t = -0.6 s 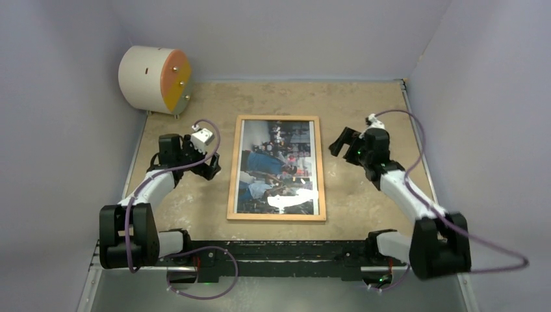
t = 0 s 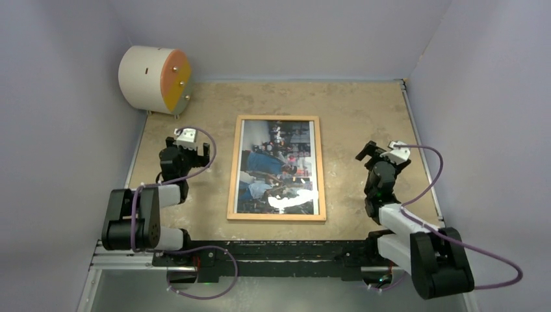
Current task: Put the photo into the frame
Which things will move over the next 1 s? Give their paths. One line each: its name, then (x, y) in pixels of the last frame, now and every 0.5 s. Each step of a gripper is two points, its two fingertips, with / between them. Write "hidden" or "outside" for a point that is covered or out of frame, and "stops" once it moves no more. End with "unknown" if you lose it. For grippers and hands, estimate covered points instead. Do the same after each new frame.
robot's left gripper: (184, 145)/(208, 149) (195, 145)/(218, 153) (195, 141)/(218, 149)
robot's right gripper: (368, 144)/(391, 155) (358, 147)/(381, 153) (355, 142)/(379, 147)

